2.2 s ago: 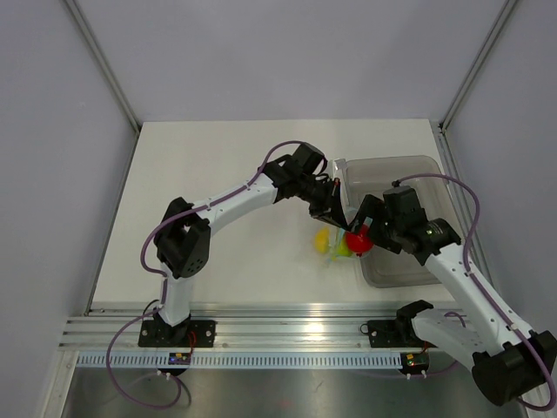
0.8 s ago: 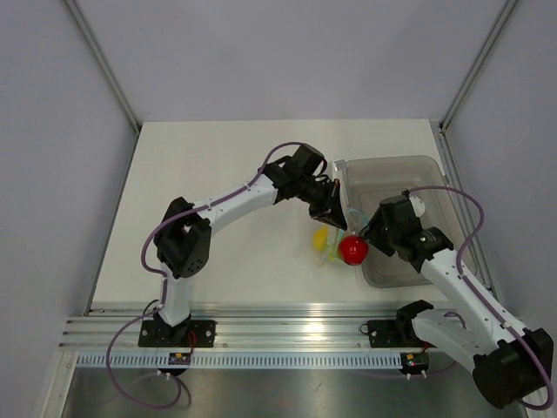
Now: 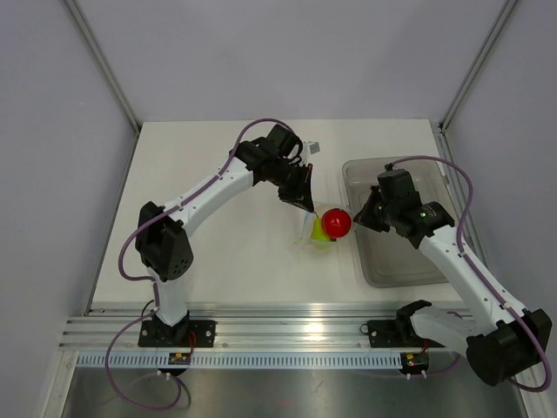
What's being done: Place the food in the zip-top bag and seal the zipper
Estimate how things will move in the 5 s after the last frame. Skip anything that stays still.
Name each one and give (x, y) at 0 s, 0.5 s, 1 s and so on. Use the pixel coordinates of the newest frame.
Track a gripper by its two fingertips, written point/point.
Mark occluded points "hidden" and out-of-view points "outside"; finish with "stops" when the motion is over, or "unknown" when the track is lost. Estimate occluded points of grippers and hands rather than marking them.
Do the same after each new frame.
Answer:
clear zip-top bag with blue zipper: (325, 227) (324, 228) (322, 229) (320, 231) (319, 231) (318, 231) (318, 230) (318, 229) (318, 230) (316, 231) (305, 227)
red apple: (336, 223) (335, 220) (331, 227) (326, 233) (324, 236) (323, 236) (322, 236) (322, 235) (322, 235) (321, 235) (309, 230)
green pear: (322, 233) (322, 237) (315, 240) (308, 245) (305, 246) (305, 246) (305, 246) (306, 245) (307, 246) (303, 246) (280, 234)
yellow fruit: (329, 230) (331, 231) (331, 231) (331, 230) (331, 229) (330, 230) (329, 232) (330, 233) (329, 233) (326, 238) (295, 242)
robot's left gripper: (312, 209)/(312, 209) (309, 212)/(309, 212) (314, 212)/(314, 212) (301, 210)/(318, 217) (259, 221)/(277, 236) (270, 229)/(285, 244) (283, 232)/(294, 246) (286, 236)/(296, 247) (291, 239)/(296, 246) (291, 242)/(291, 242) (286, 224)/(286, 224)
robot's right gripper: (357, 219)/(357, 219) (354, 217)/(354, 217) (354, 210)/(354, 210) (351, 221)/(351, 221) (344, 217)/(344, 217) (342, 215)/(342, 215) (342, 214)/(342, 214) (341, 213)/(341, 213) (341, 213)/(341, 213) (342, 212)/(342, 212) (335, 194)/(351, 195)

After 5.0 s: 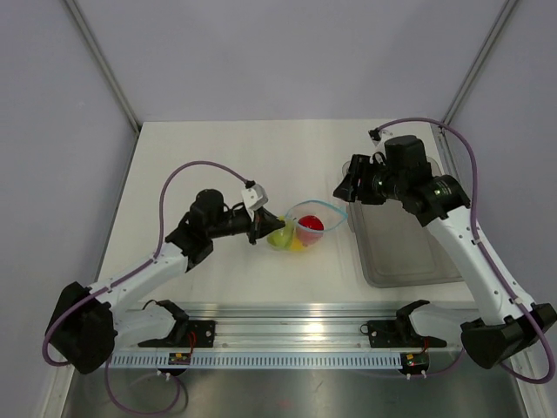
clear zip-top bag with blue zipper: (305, 227) (308, 246) (306, 246) (304, 246) (303, 246) (297, 242) (285, 234) (272, 217) (271, 212) (281, 183) (304, 179)
red apple: (309, 230) (322, 247) (320, 246) (318, 246) (316, 247) (310, 247) (298, 244) (285, 229) (284, 223) (285, 186) (312, 183)
green pear: (280, 233) (285, 248) (282, 248) (281, 248) (280, 247) (275, 241) (266, 228) (258, 210) (256, 205) (273, 179) (294, 171)
yellow fruit: (295, 242) (301, 259) (300, 259) (299, 258) (298, 258) (292, 254) (281, 247) (273, 232) (272, 231) (278, 203) (295, 193)
robot's left gripper: (286, 224)/(286, 224) (287, 233)/(287, 233) (283, 234)/(283, 234) (281, 234)/(281, 234) (280, 234)/(280, 234) (274, 228)/(274, 228) (258, 203)/(258, 203) (245, 182)/(245, 182) (247, 177)/(247, 177) (225, 131)/(249, 136) (195, 173)/(223, 173)
robot's right gripper: (335, 194)/(351, 195) (297, 220)/(307, 204) (283, 229)/(288, 211) (275, 234)/(278, 217) (276, 227)/(276, 226) (281, 227)/(281, 225) (293, 229)/(293, 227) (303, 236)/(304, 235) (306, 228)/(307, 227) (284, 204)/(307, 183) (321, 201)/(354, 197)

